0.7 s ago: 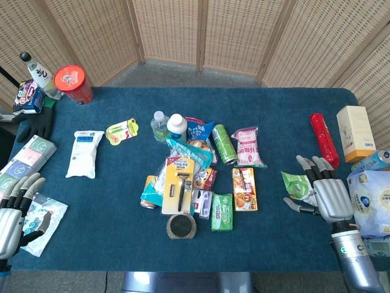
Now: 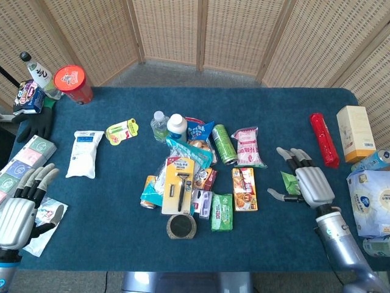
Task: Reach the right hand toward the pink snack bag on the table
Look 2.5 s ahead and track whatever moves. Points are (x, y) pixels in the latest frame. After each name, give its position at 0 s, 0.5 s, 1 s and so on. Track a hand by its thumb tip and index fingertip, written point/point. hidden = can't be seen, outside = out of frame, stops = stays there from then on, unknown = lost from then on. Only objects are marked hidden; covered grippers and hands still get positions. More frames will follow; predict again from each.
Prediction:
right robot hand: (268, 190)/(277, 148) (243, 173)/(250, 134) (241, 166)/(247, 131) (248, 164)/(251, 132) (252, 161)/(252, 133) (256, 157)/(255, 132)

